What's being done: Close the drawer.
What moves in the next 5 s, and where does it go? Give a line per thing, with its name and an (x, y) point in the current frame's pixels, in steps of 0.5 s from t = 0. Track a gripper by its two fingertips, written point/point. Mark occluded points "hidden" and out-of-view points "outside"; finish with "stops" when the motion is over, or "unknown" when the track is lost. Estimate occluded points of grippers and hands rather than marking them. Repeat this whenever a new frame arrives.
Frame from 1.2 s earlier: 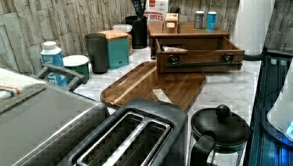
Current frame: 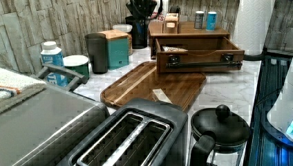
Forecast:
wooden drawer with black handle: (195, 53) (195, 53) (195, 53) (195, 53) (195, 53) (195, 53) (195, 53) (194, 52) (192, 49) (190, 45) (188, 42)
black robot gripper: (140, 35)/(142, 34) (158, 53)/(160, 50) (173, 65)/(175, 62) (180, 69)/(182, 67) (188, 72)/(190, 70) (196, 75)/(198, 73) (206, 78)/(207, 76) (202, 76)/(204, 74) (195, 69)/(196, 67) (191, 64)/(192, 62) (187, 59)/(188, 57)

